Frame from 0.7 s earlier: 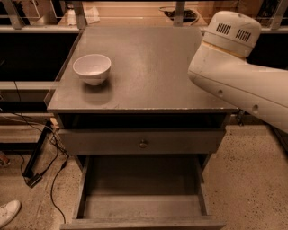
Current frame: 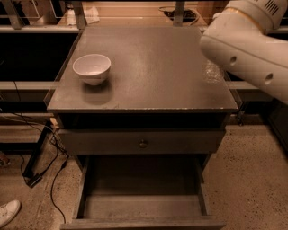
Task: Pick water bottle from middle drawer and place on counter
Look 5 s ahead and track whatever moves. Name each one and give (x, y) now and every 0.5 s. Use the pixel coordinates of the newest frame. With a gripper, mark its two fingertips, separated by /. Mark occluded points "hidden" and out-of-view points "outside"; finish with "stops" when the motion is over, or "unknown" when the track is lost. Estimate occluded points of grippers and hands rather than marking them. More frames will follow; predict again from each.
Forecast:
clear plastic water bottle: (215, 52) (214, 57) (213, 62) (210, 62) (207, 62) (202, 62) (194, 62) (184, 65) (177, 69) (174, 71) (172, 72)
robot gripper with yellow fingers: (205, 50)/(227, 51) (203, 55)/(226, 55) (202, 61)/(225, 58) (199, 61)/(222, 59) (197, 61)/(219, 59) (192, 62)/(214, 59) (183, 63)/(205, 57) (173, 66)/(195, 59) (167, 70)/(187, 62) (164, 73)/(183, 63) (162, 75)/(180, 64)

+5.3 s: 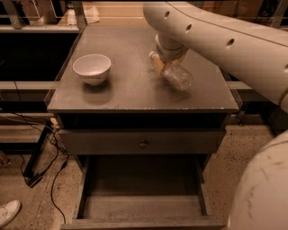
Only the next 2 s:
clear plastic water bottle: (171, 72) (167, 75) stops
robot gripper with yellow fingers: (161, 75)/(178, 63) (158, 79)/(173, 66) (156, 81)/(170, 68) stops

